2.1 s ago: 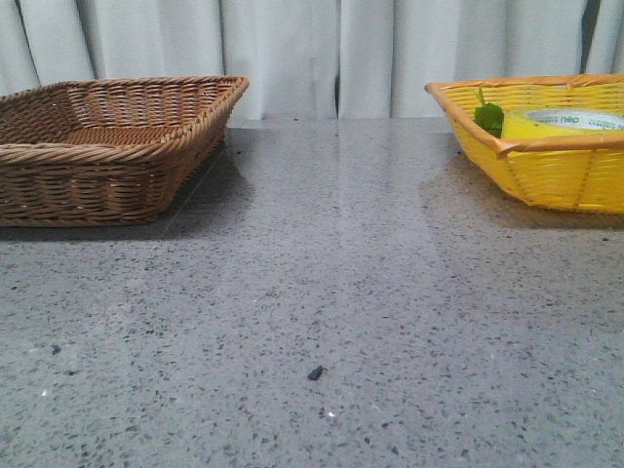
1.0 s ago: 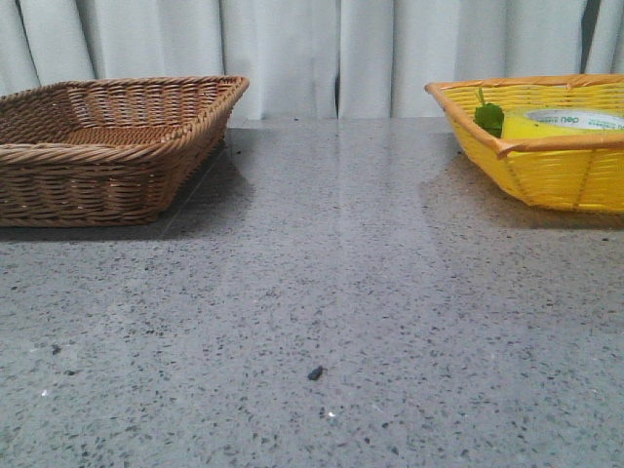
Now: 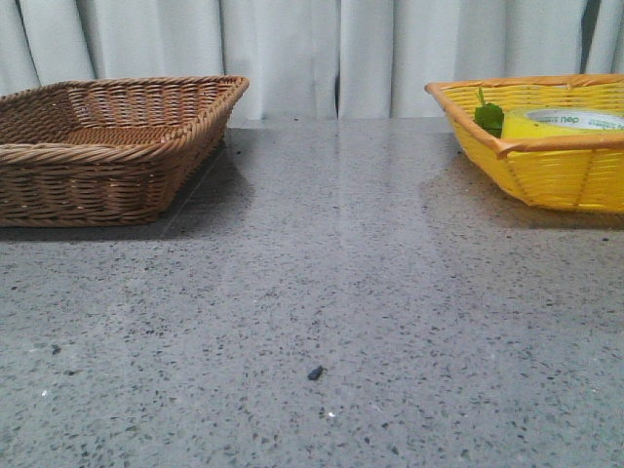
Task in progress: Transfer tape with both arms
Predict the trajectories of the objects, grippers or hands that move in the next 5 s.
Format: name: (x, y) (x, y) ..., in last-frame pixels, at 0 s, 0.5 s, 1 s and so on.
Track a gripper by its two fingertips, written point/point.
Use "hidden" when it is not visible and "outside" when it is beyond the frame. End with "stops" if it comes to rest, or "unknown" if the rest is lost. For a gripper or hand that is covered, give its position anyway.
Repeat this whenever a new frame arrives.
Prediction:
yellow tape roll: (566, 146) (566, 146) (566, 146) (566, 146) (566, 146) (566, 146) (566, 146) (568, 146) (575, 146) hidden (356, 125)
right gripper: outside outside outside outside outside outside outside (511, 68)/(581, 60) (506, 139)/(548, 135) outside (286, 131)/(314, 125)

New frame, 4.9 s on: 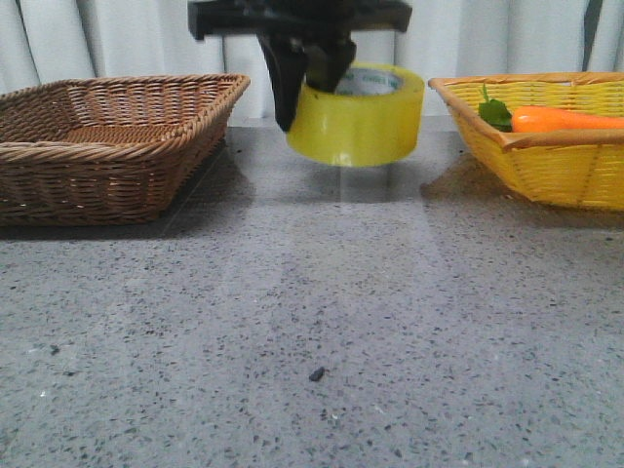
yellow tape roll: (356, 114) (355, 167) (355, 167) (355, 167) (353, 167) (348, 115) (230, 0) (60, 56) (50, 141) (49, 144) (49, 146)
left gripper: outside outside outside (334, 57)/(399, 41) (361, 131)/(412, 127) (375, 103)/(411, 101) outside outside (70, 48)/(118, 53) outside outside

